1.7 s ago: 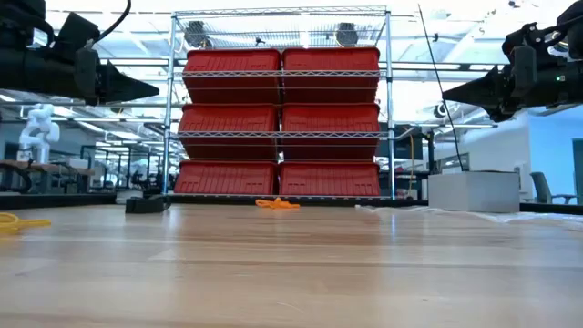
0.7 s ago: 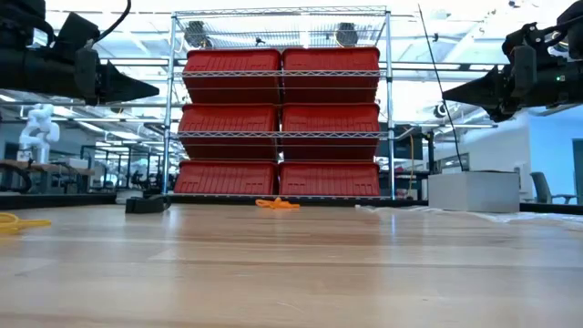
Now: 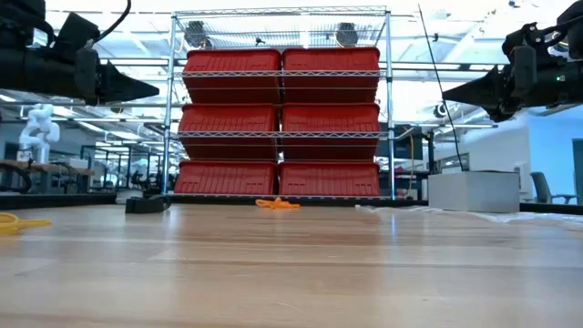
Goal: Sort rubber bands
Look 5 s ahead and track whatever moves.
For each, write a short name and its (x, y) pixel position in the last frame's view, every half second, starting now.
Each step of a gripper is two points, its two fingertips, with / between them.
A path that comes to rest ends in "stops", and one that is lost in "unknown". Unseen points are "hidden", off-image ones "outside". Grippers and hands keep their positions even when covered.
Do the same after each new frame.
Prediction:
robot's left gripper: (158, 94)/(158, 94) (158, 94)/(158, 94) (156, 93)/(156, 93) (156, 53)/(156, 53) (160, 56)/(160, 55) (211, 86)/(211, 86) (283, 119)/(283, 120) (348, 153)/(348, 153) (384, 189)/(384, 189) (374, 201)/(374, 202) (367, 220)/(367, 221)

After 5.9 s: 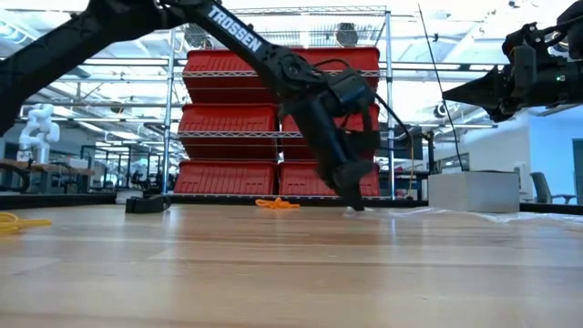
clear zip bag with white label: (399, 211) (376, 213) (316, 214) (299, 216) (319, 218) (319, 218) (319, 217) (311, 217) (302, 217) stops
robot's left gripper: (356, 216)/(356, 216) (333, 212)/(333, 212) (273, 211)/(273, 212) (252, 216)/(252, 216) (310, 170)/(310, 170) (296, 186)/(296, 186) (277, 217)/(277, 217) (261, 208)/(261, 208) (237, 195)/(233, 198) (234, 209)/(221, 220) (238, 224)/(237, 225)
robot's right gripper: (440, 97)/(440, 97) (440, 97)/(440, 97) (440, 97)/(440, 97) (440, 97)/(440, 97) (440, 97)/(440, 97) (440, 97)/(440, 97) (440, 86)/(440, 86) stops

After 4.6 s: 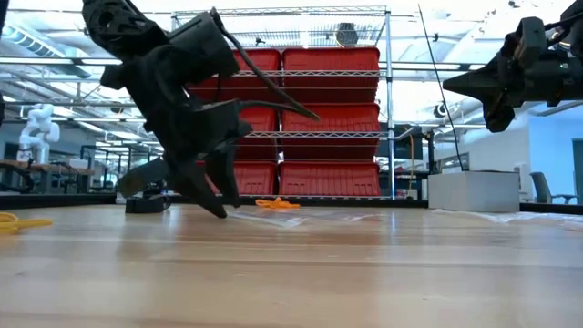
clear zip bag with white label: (301, 217) (303, 216) (296, 194) (290, 183) (289, 214) (289, 214) (296, 214) (311, 197) (324, 179) (334, 169) (343, 159)
robot's left gripper: (234, 219)/(220, 230) (242, 220)/(241, 221) (264, 148)/(264, 148) (263, 115)/(263, 115) (253, 131)/(252, 131) (233, 201)/(220, 207) (231, 227)/(225, 231) (240, 189)/(240, 189) (273, 124)/(273, 124) (283, 108)/(283, 108) (283, 108)/(283, 108)
robot's right gripper: (440, 87)/(440, 87) (440, 86)/(440, 86) (444, 63)/(444, 63) (441, 52)/(441, 52) (404, 44)/(404, 44) (389, 48)/(388, 51) (389, 47)/(388, 52) (390, 47)/(388, 52) (362, 47)/(360, 52) (306, 82)/(307, 84) (291, 106)/(294, 107)

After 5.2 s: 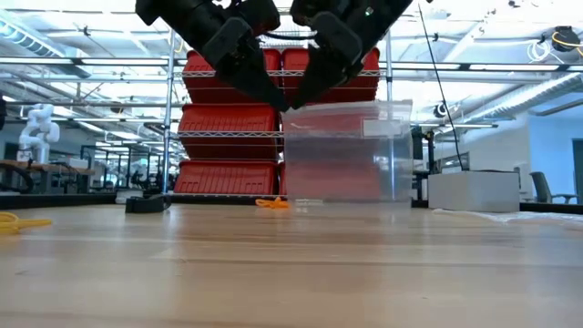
clear zip bag with white label: (347, 155) (355, 149) (364, 144) (368, 119) (365, 120) (341, 125) (322, 113) (315, 116) (308, 130) (302, 138) (301, 139)
robot's left gripper: (284, 107)/(284, 107) (286, 105)/(286, 105) (296, 94)/(296, 91) (315, 61)/(314, 55) (316, 54)/(316, 53) (317, 53)/(317, 53) (314, 41)/(314, 40) (298, 40)/(298, 40) (287, 66)/(287, 66) (278, 76)/(278, 76) (277, 79)/(277, 79)
robot's right gripper: (293, 108)/(294, 108) (310, 116)/(310, 116) (314, 90)/(314, 90) (323, 46)/(323, 47) (323, 47)/(323, 47) (338, 62)/(338, 62) (372, 86)/(372, 86) (392, 97)/(392, 97) (364, 84)/(364, 85) (316, 78)/(316, 78) (302, 87)/(302, 87)

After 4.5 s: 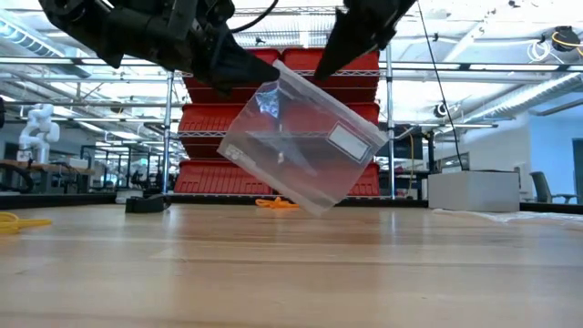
clear zip bag with white label: (302, 138) (301, 139) (298, 142) stops
robot's right gripper: (316, 78)/(316, 78) (302, 87)/(302, 87) (305, 99)/(305, 99) (313, 93)/(313, 93) (312, 96)/(312, 96) (311, 95)/(311, 95) (312, 89)/(312, 89) (312, 94)/(312, 94) (311, 94)/(311, 94) (313, 104)/(316, 104) (309, 89)/(312, 91)

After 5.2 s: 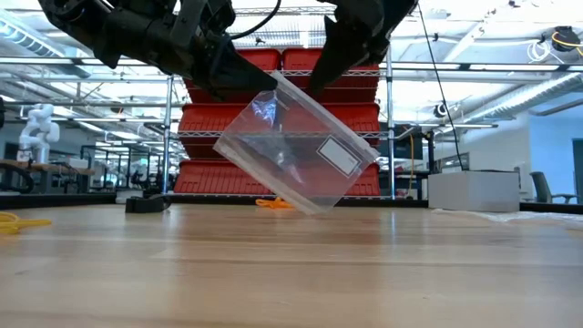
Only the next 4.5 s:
clear zip bag with white label: (296, 143) (294, 143) (303, 143) (307, 145) (312, 147) stops
robot's left gripper: (275, 86)/(275, 86) (275, 85)/(275, 85) (275, 85)/(275, 85) (276, 79)/(273, 72) (274, 87)/(272, 81) (273, 89)/(271, 84) (274, 84)/(274, 83) (275, 85)/(275, 85) (273, 92)/(273, 92) (273, 92)/(273, 92)
robot's right gripper: (308, 89)/(312, 91) (303, 105)/(307, 106) (307, 115)/(307, 115) (316, 108)/(316, 108) (316, 114)/(316, 114) (315, 101)/(315, 101) (313, 100)/(313, 100) (313, 96)/(313, 97) (318, 59)/(318, 65) (317, 88)/(317, 88)

